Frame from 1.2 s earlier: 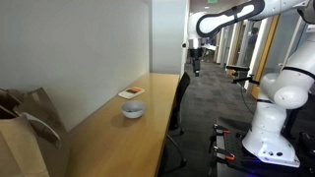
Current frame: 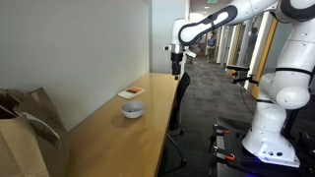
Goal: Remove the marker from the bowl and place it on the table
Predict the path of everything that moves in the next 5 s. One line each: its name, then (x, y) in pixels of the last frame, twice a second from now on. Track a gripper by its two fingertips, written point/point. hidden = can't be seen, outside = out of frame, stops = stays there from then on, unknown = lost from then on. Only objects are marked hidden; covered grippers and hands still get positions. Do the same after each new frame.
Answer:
marker with green cap: (134, 111) (134, 111) (134, 111) (134, 111) (134, 111) (134, 111) (135, 107) (136, 100) (137, 93) (148, 95) (157, 100)
gripper: (173, 75)/(176, 80) (154, 86)/(157, 91) (142, 92)/(145, 97) (135, 100)/(138, 105) (133, 105)/(136, 110) (134, 109)/(137, 114) (134, 111)/(136, 114) (133, 109)/(134, 110) (139, 95)/(140, 95) (150, 95)/(152, 95) (158, 100)/(160, 101)

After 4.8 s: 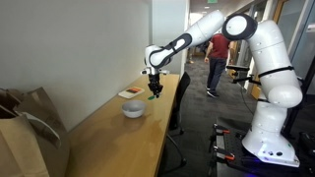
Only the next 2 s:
marker with green cap: (155, 96) (159, 105) (157, 113) (157, 116) (157, 116)
gripper: (155, 97)/(157, 98) (160, 106)/(162, 106) (156, 109)/(160, 111) (153, 100)/(162, 103) (157, 85)/(164, 88)

